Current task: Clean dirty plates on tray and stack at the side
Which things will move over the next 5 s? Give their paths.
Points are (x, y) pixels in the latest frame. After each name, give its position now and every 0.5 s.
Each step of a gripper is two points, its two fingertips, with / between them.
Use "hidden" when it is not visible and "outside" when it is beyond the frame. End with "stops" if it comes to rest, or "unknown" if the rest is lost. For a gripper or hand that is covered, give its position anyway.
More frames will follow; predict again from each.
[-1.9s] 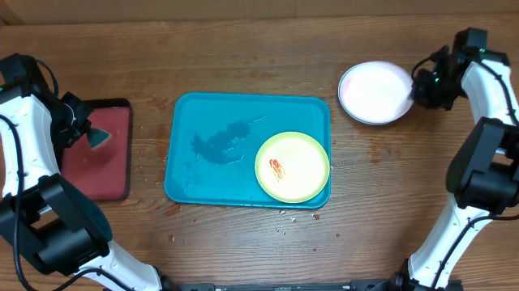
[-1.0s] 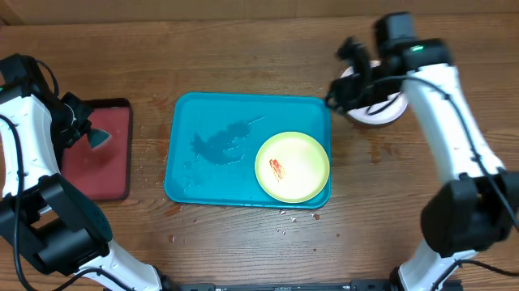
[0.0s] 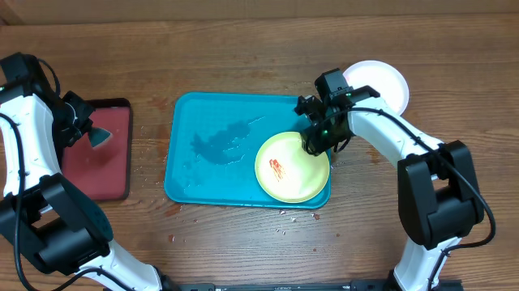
yellow plate: (292, 167) (283, 165) (272, 160) (261, 154) (251, 148) (250, 149) (241, 144) stops
green and pink sponge: (94, 133) (99, 128) (131, 126) (182, 125) (233, 124) (252, 143) (221, 139) (219, 138) (217, 136) (166, 132) (99, 129)
robot's left gripper: (89, 127)/(89, 127) (90, 127)/(90, 127) (139, 107)/(139, 107) (203, 104)/(203, 103) (235, 118)/(236, 118) (255, 139)/(255, 139) (211, 134)/(211, 134) (255, 127)/(255, 127) (218, 139)/(218, 139) (146, 99)/(147, 99) (93, 133)/(93, 133)
robot's right gripper: (305, 149)/(317, 141) (311, 153)/(314, 151) (285, 133)/(286, 133) (283, 144)/(289, 143) (282, 142)/(283, 142) (281, 140)/(283, 140) stops

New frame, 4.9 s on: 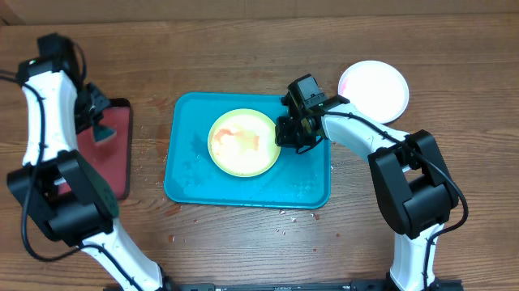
yellow plate: (244, 142) (247, 143) (254, 136) (271, 94) (266, 75) (295, 78) (379, 60) (389, 73) (374, 91) stops
green and pink sponge: (99, 127) (99, 137) (100, 145) stops
robot's left gripper: (93, 126)/(94, 126) (86, 142)/(98, 132) (86, 130)/(100, 117) (71, 123)/(100, 94) stops
robot's right gripper: (279, 142)/(279, 142) (279, 142)/(279, 142) (288, 134)/(288, 134) (298, 76)/(298, 76) (275, 59)/(275, 59) (308, 60)/(308, 60) (425, 63)/(425, 63) (420, 85)/(420, 85) (389, 88)/(420, 102) (357, 103)/(393, 101) (344, 109)/(378, 105)

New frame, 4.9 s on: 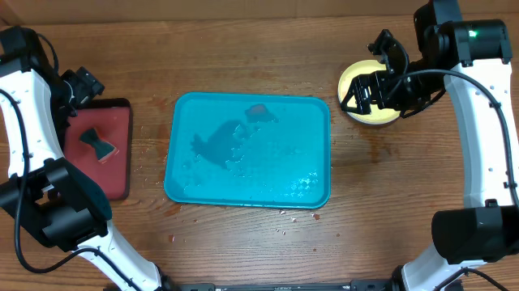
robot's right gripper: (344, 109)/(378, 105) (343, 105)/(377, 99) (334, 73)/(371, 54) (331, 129)/(365, 109) (338, 171)/(373, 150) (357, 163)/(396, 151) (363, 167)/(404, 158) (365, 167)/(406, 159) stops

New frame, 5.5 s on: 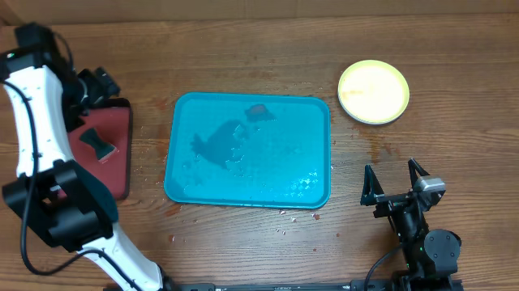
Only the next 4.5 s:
robot's left gripper: (87, 120)/(118, 94) (101, 110)/(143, 92) (123, 172)/(165, 158) (138, 166)/(180, 161) (142, 169)/(186, 170) stops

